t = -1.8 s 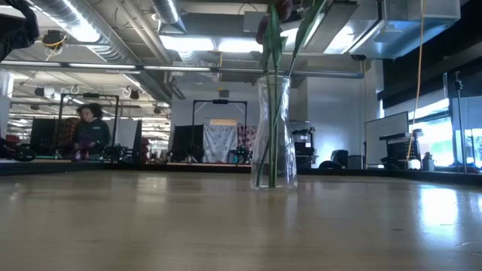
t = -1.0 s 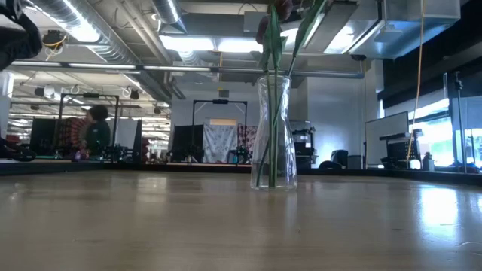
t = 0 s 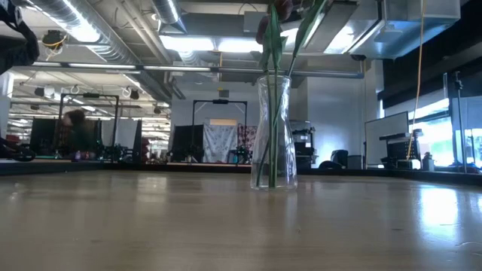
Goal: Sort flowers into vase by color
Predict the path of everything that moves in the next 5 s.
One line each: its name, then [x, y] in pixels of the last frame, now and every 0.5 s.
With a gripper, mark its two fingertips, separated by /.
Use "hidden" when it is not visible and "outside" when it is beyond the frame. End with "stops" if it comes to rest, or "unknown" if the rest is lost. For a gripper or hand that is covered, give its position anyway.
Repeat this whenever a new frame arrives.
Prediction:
robot's left gripper: outside outside outside outside outside [146, 39]/[145, 30] [143, 32]/[143, 31] [134, 48]/[134, 46] [121, 47]/[121, 45] [120, 61]/[119, 59] [120, 61]/[119, 59]
robot's right gripper: outside outside outside outside outside outside [349, 1]/[349, 2] [370, 14]/[369, 15] [384, 46]/[382, 46] [375, 87]/[373, 86] [375, 94]/[373, 93]

